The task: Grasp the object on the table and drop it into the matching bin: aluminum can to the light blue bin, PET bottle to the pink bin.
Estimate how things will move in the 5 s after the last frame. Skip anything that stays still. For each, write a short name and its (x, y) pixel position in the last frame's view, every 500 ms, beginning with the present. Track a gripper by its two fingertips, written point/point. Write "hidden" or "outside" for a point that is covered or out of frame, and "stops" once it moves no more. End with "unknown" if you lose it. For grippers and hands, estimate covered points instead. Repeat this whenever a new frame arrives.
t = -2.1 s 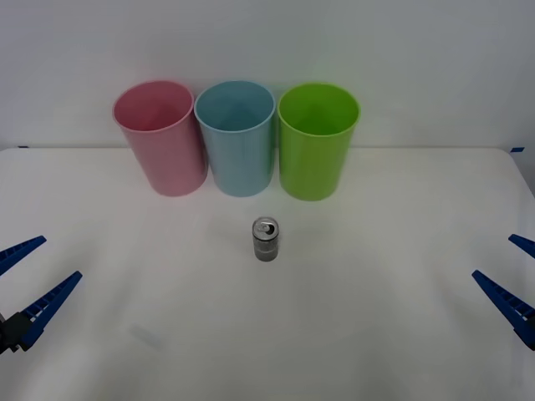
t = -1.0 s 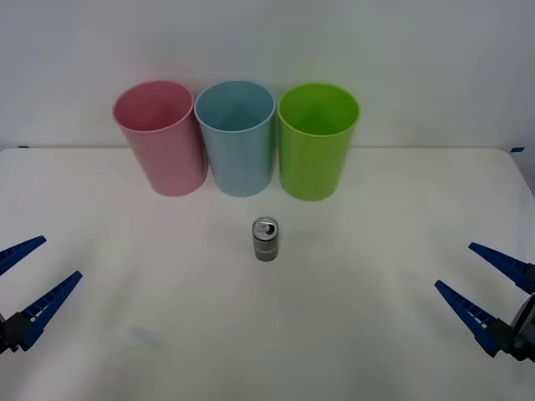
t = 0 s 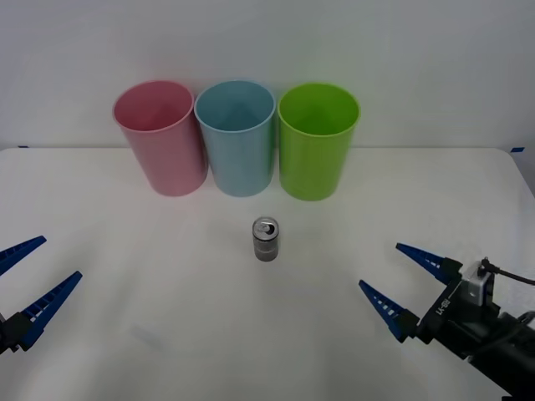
robot's right gripper: (365, 280)/(399, 247) (332, 274)/(368, 243) (312, 272)/(348, 241) (291, 265)/(326, 236) (273, 262)/(307, 233) (258, 256)/(291, 227) (246, 248)/(279, 220) (240, 248)/(275, 220) (249, 236)/(262, 226) (255, 231)/(258, 229) (263, 230)/(266, 228)

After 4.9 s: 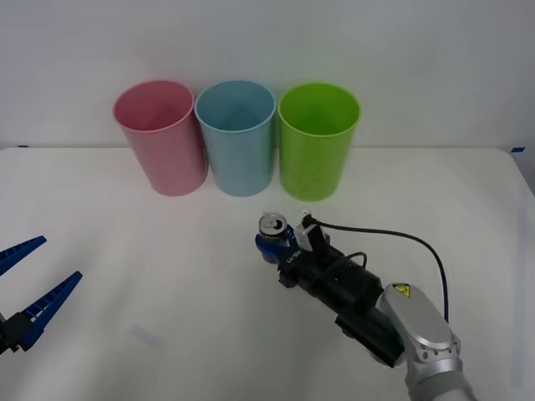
aluminum can: (273, 238) (283, 212) (293, 185) (296, 151) (276, 105) (256, 75) (250, 68) (246, 63) hidden hidden hidden
robot's right gripper: (261, 229)/(264, 227) (275, 222)/(278, 220) (285, 188)/(288, 186) (283, 137)/(286, 136) (260, 87)/(264, 86) (236, 56)/(239, 56) (238, 52)/(241, 52) (229, 52)/(248, 51) (214, 55)/(263, 50) (212, 70)/(263, 61) (250, 115)/(298, 96)

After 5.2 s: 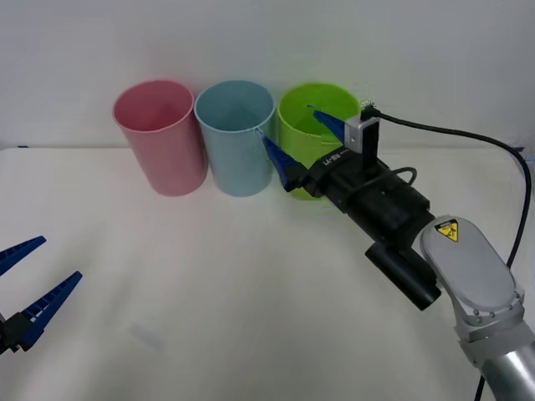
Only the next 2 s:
robot's right gripper: (269, 138)/(315, 115) (321, 193)/(362, 162) (365, 239)/(403, 201) (404, 280)/(438, 237) (414, 291)/(449, 249)

